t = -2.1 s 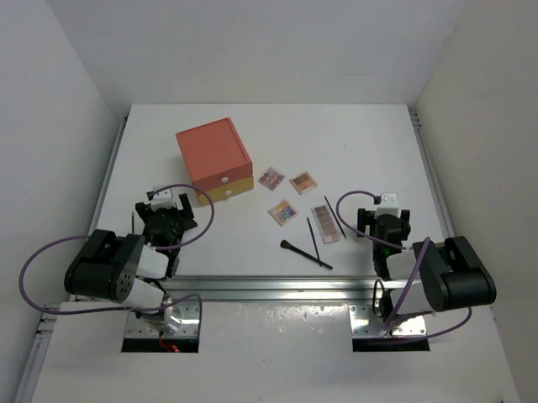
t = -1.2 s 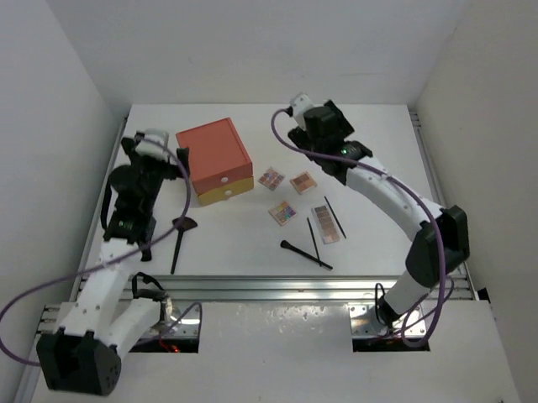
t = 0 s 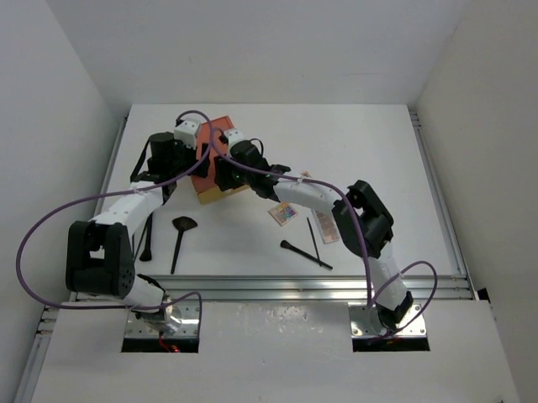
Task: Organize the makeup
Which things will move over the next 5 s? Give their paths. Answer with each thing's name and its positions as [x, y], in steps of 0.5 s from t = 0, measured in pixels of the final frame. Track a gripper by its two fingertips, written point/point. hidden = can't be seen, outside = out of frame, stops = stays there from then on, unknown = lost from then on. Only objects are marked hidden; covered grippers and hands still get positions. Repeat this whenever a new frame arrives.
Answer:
coral drawer with white knob: [215, 158] [215, 155] [217, 160] [220, 169] [224, 178] stops
thin black makeup brush: [133, 234] [133, 234] [133, 234] [133, 234] [133, 234] [133, 234] [133, 234] [133, 234] [132, 234] [127, 230] [148, 182]
robot's left gripper: [187, 153]/[210, 161] [188, 153]/[211, 161] [188, 153]/[211, 161] [187, 153]/[210, 160] [185, 152]/[209, 160] [178, 129]/[204, 135] [115, 175]/[136, 168] [124, 227]/[139, 221] [126, 233]/[137, 228] [128, 229]/[128, 229] [139, 151]/[139, 151]
robot's right gripper: [216, 180]/[229, 175] [219, 178]/[230, 173] [223, 174]/[227, 172] [232, 192]/[236, 189] [233, 207]/[239, 200] [234, 218]/[248, 197] [255, 187]/[271, 168] [256, 181]/[270, 166] [255, 182]/[269, 168] [255, 176]/[269, 162] [273, 164]/[291, 154]

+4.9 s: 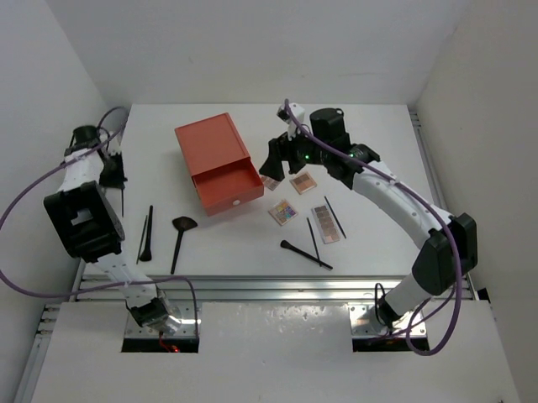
thin black makeup brush: [123, 193] [216, 150] [222, 175] hidden hidden hidden hidden hidden hidden hidden hidden
thin black makeup brush: [335, 217] [335, 217] [335, 217] [335, 217] [337, 217] [342, 210] [320, 196] [256, 184] [228, 180] [220, 189] [217, 193]
robot's left gripper: [125, 187]/[125, 187] [223, 138]/[223, 138] [233, 168]/[233, 168] [229, 168]/[234, 174] [198, 135]/[208, 140] [140, 157]/[152, 157] [138, 174]/[149, 173] [143, 219]/[154, 217] [144, 232]/[156, 231] [146, 239]/[155, 237] [145, 237]/[148, 237]
robot's right gripper: [261, 170]/[277, 157] [310, 173]/[331, 171] [332, 197]/[341, 197] [334, 215]/[341, 215] [336, 219]/[341, 219] [340, 218]/[341, 218] [338, 172]/[338, 171] [239, 163]/[239, 162] [233, 175]/[233, 166] [231, 170]/[234, 152] [255, 162]/[263, 143]

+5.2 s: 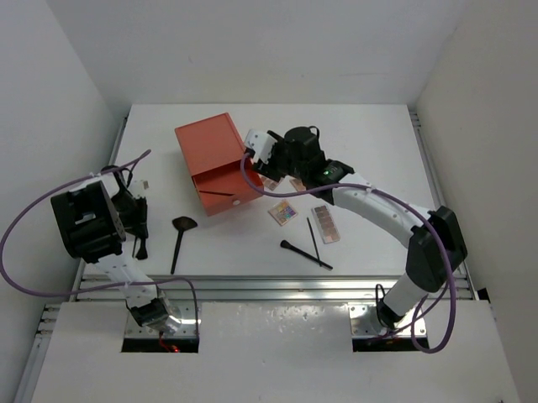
black angled blush brush: [144, 232] [131, 192] [171, 149] [219, 174] [226, 177] [226, 182] [228, 188] stops
robot's left gripper: [145, 236]/[148, 236] [133, 197]/[136, 197] [205, 139]/[207, 142] [226, 180]/[228, 182] [223, 180]/[225, 182] [217, 180]/[222, 186] [219, 164]/[227, 173] [180, 151]/[191, 157] [156, 190]/[168, 192] [151, 215]/[163, 216] [136, 222]/[148, 222]
robot's right gripper: [261, 164]/[269, 147] [268, 159]/[277, 142] [308, 151]/[321, 143] [316, 175]/[331, 167] [316, 185]/[335, 176] [316, 186]/[337, 176] [320, 193]/[332, 189] [311, 238]/[320, 233] [304, 238]/[314, 230] [301, 257]/[310, 244] [300, 251]/[303, 246]

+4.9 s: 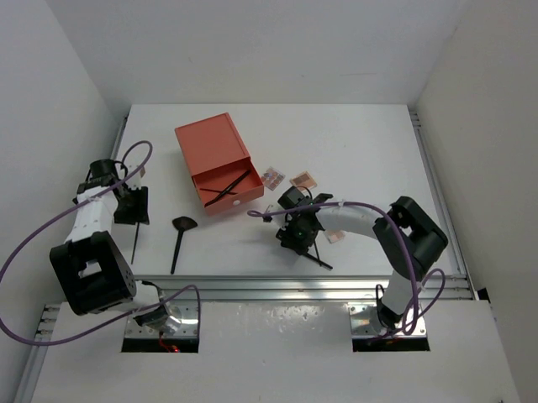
black round powder brush: [306, 254] [303, 244] [277, 199] [230, 173] [226, 180] [227, 174] stops
thin black makeup brush: [135, 239] [135, 239] [135, 239] [135, 239] [135, 239] [133, 238] [135, 231] [191, 156] [231, 169] [223, 182] [221, 184]
robot's left gripper: [137, 222]/[149, 222] [134, 220]/[146, 220] [126, 217]/[139, 216] [127, 222]/[140, 221] [126, 226]/[138, 224] [132, 231]/[134, 231] [134, 226]/[134, 226] [191, 129]/[191, 129] [236, 175]/[236, 175] [230, 178]/[236, 185] [204, 141]/[218, 151]
robot's right gripper: [299, 253]/[304, 244] [298, 246]/[299, 245] [276, 185]/[276, 184] [214, 173]/[214, 172] [216, 186]/[218, 169] [223, 177]/[227, 156] [242, 166]/[251, 146] [280, 180]/[293, 162] [300, 187]/[315, 170] [299, 213]/[319, 193] [310, 227]/[323, 220]

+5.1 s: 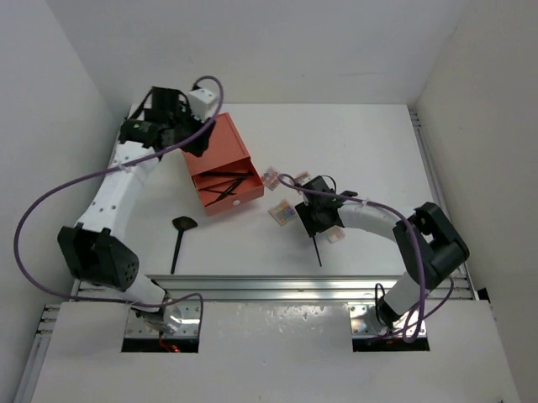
thin black makeup brush: [314, 242] [313, 241] [310, 216] [306, 182] [232, 166] [229, 185] stops
black fan brush: [180, 243] [180, 243] [180, 243] [180, 243] [180, 243] [180, 243] [175, 241] [158, 216] [134, 176] [197, 169] [229, 174]
robot's left gripper: [193, 136]/[208, 146] [144, 191]/[163, 194] [141, 196]/[160, 198] [160, 227]/[175, 231] [168, 239]/[181, 243] [169, 240]/[182, 243] [172, 240]/[180, 242] [164, 241]/[167, 242] [136, 185]/[139, 186] [220, 146]/[223, 148] [230, 174]/[232, 176]
robot's right gripper: [310, 231]/[323, 224] [308, 232]/[315, 230] [311, 233]/[312, 233] [309, 194]/[309, 194] [227, 162]/[228, 161] [224, 187]/[227, 171] [226, 176]/[234, 155] [237, 174]/[248, 154] [253, 166]/[268, 147] [276, 178]/[292, 162] [283, 180]/[300, 164]

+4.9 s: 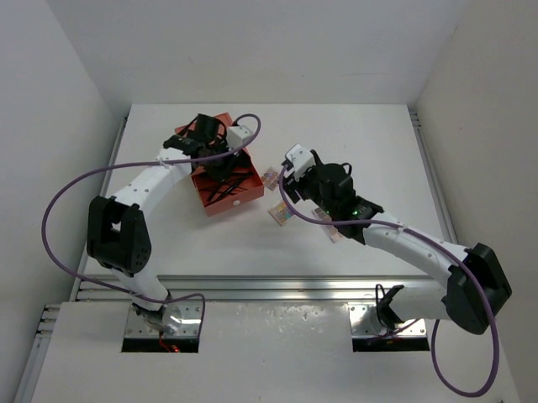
coral drawer with white knob: [224, 178] [223, 178] [223, 179] [223, 179] [222, 177] [216, 160] [214, 152] stops
yellow drawer with white knob: hidden hidden hidden hidden hidden hidden [215, 165] [215, 165] [215, 164] [216, 163] [224, 175]
robot's left gripper: [229, 174]/[231, 176] [229, 183]/[231, 185] [221, 177]/[232, 187] [213, 138]/[222, 144] [198, 142]/[207, 146] [198, 142]/[207, 145] stops
robot's right gripper: [283, 180]/[300, 164] [280, 182]/[299, 164] [278, 184]/[297, 164] [263, 190]/[263, 189] [246, 200]/[246, 200] [228, 180]/[228, 180] [227, 183]/[235, 181] [221, 186]/[233, 182] [222, 184]/[233, 181] [224, 183]/[229, 181] [234, 195]/[238, 193]

